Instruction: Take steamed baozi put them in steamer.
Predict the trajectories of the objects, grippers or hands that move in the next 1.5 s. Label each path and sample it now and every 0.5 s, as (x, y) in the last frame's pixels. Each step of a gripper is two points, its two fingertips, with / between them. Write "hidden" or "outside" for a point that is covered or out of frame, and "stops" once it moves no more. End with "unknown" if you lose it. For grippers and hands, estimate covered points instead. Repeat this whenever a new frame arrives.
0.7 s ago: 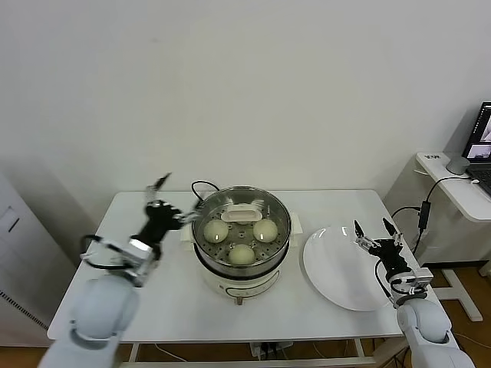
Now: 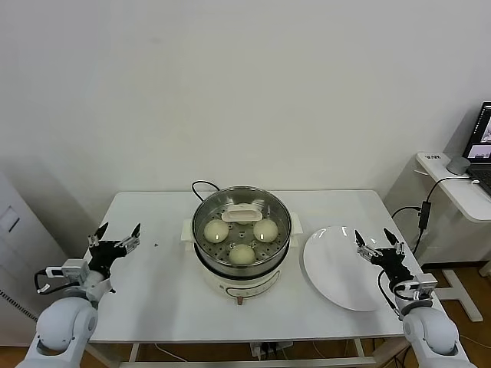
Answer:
robot's left gripper: (108, 221)/(139, 221) (111, 236)/(140, 236) (118, 240)/(147, 240) (120, 242)/(149, 242)
robot's right gripper: (382, 233)/(355, 234) (379, 241)/(352, 243) (375, 245)/(348, 246) (377, 247)/(350, 249)

